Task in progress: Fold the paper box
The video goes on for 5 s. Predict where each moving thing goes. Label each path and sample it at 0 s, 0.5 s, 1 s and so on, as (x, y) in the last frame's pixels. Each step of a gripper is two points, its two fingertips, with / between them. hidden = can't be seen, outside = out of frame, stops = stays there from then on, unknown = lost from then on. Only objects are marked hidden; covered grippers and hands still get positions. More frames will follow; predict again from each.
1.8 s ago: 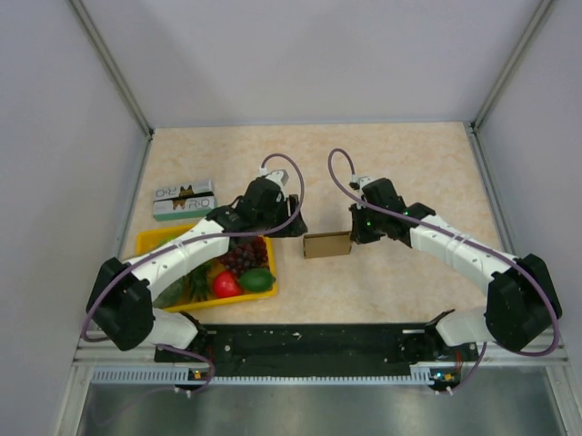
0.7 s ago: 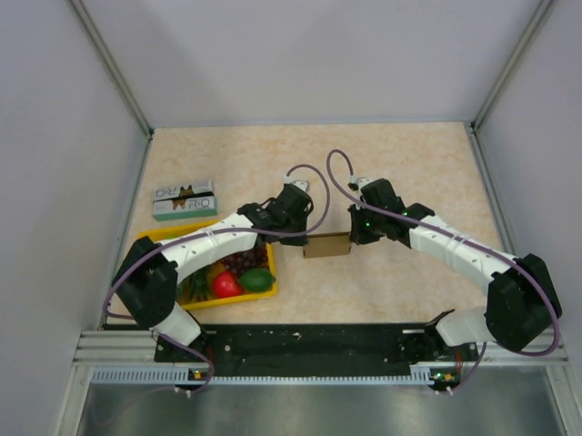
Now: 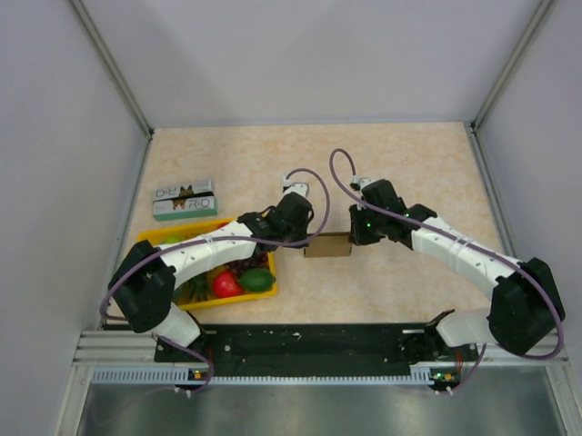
robot's left gripper: (305, 240)/(305, 240) (305, 240)/(305, 240) (305, 240)/(305, 240) (305, 240)/(305, 240) (305, 240)/(305, 240) (305, 240)/(305, 240) (305, 240)/(305, 240) (305, 239)/(305, 239) (305, 239)/(305, 239) (303, 240)/(305, 240) (283, 246)/(304, 247)
robot's right gripper: (350, 240)/(352, 239) (348, 232)/(354, 231) (350, 240)/(354, 238) (350, 234)/(353, 233) (353, 234)/(353, 234) (353, 233)/(353, 233) (353, 237)/(354, 237) (356, 224)/(365, 225) (328, 218)/(328, 218) (328, 226)/(328, 226) (327, 226)/(327, 226)

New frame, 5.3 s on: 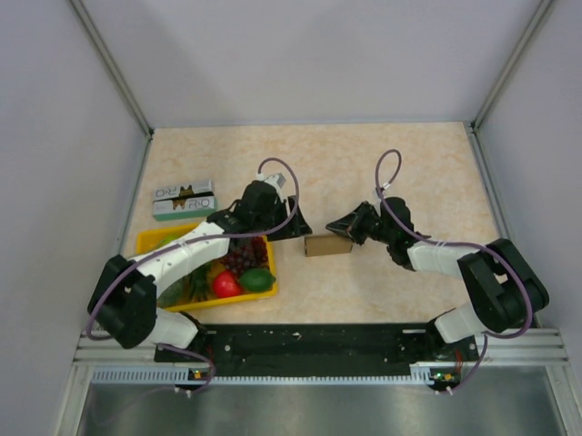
robot's left gripper: (293, 234)/(310, 231) (298, 243)/(313, 240) (301, 246)/(313, 243) (301, 245)/(313, 242) (300, 245)/(312, 243) (292, 243)/(310, 241) (293, 241)/(307, 237) (303, 244)/(307, 243) (305, 243)/(306, 242) (303, 242)/(304, 242) (309, 251)/(309, 251)
robot's right gripper: (328, 226)/(328, 226) (329, 229)/(329, 229) (329, 230)/(329, 230) (341, 228)/(341, 228) (340, 225)/(340, 225) (343, 235)/(343, 235) (344, 236)/(344, 236) (344, 234)/(344, 234) (345, 227)/(345, 227) (347, 234)/(348, 235) (357, 231)/(364, 233)

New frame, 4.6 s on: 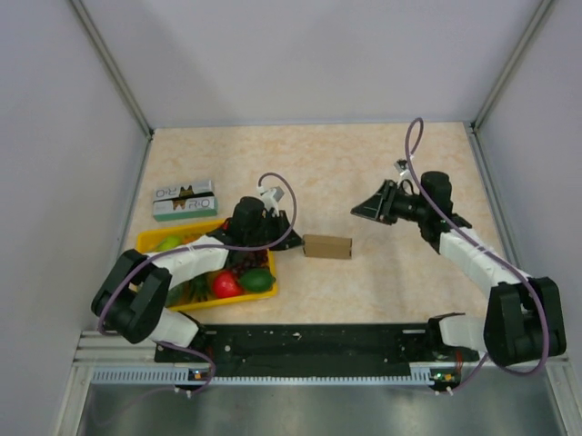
brown cardboard box: (327, 247) (329, 254) (329, 254) (329, 254) (329, 254) (329, 254) (335, 252) (337, 252) hidden hidden (401, 233)
robot's left gripper: (302, 243)/(303, 243) (297, 270)/(299, 270) (293, 257)/(307, 261) (271, 226)/(286, 231) (220, 227)/(238, 232) (222, 234)/(239, 239) (221, 237)/(238, 243) (225, 238)/(242, 245) (217, 240)/(234, 247) (212, 240)/(229, 248) (210, 240)/(227, 248)
robot's right gripper: (352, 210)/(356, 212) (359, 247)/(368, 249) (354, 268)/(371, 270) (329, 267)/(343, 250) (314, 265)/(323, 251) (299, 256)/(299, 256) (307, 254)/(307, 254) (307, 248)/(320, 235) (321, 269)/(330, 249) (326, 249)/(334, 236) (381, 229)/(396, 223)

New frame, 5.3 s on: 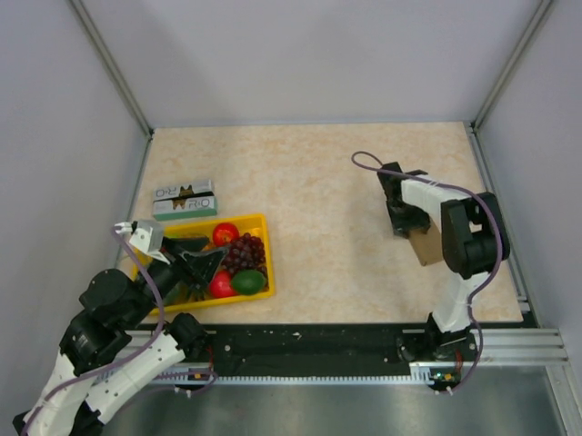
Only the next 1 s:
brown cardboard box: (427, 242) (456, 259) (470, 265)
robot's left gripper: (210, 237)/(227, 246) (217, 233)/(234, 243) (221, 232)/(237, 244)
robot's right gripper: (409, 237)/(426, 233) (450, 255)/(468, 254) (449, 241)/(474, 240)

